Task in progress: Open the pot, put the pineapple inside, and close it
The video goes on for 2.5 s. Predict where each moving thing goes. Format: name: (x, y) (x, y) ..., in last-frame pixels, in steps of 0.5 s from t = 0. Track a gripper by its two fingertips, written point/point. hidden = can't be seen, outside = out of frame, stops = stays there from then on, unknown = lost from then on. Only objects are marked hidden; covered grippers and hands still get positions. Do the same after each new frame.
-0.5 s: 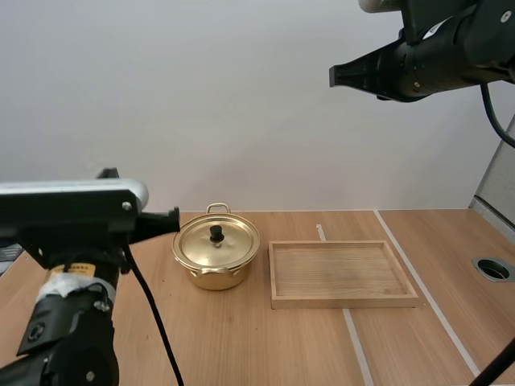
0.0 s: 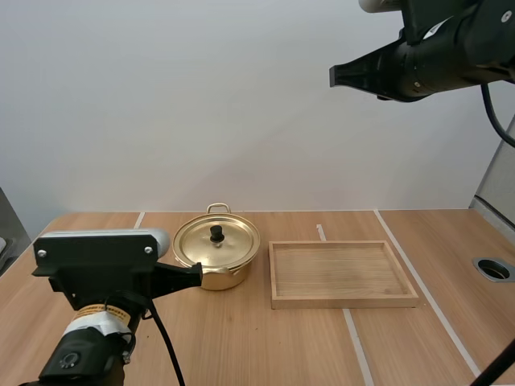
robot's left gripper: (147, 234)/(147, 234) (153, 274)/(153, 274) stops
robot's right gripper: (374, 83)/(374, 83) (374, 83)/(374, 83) (374, 83)/(374, 83) (377, 85)/(377, 85) (357, 230)/(357, 230) (355, 287)/(355, 287)

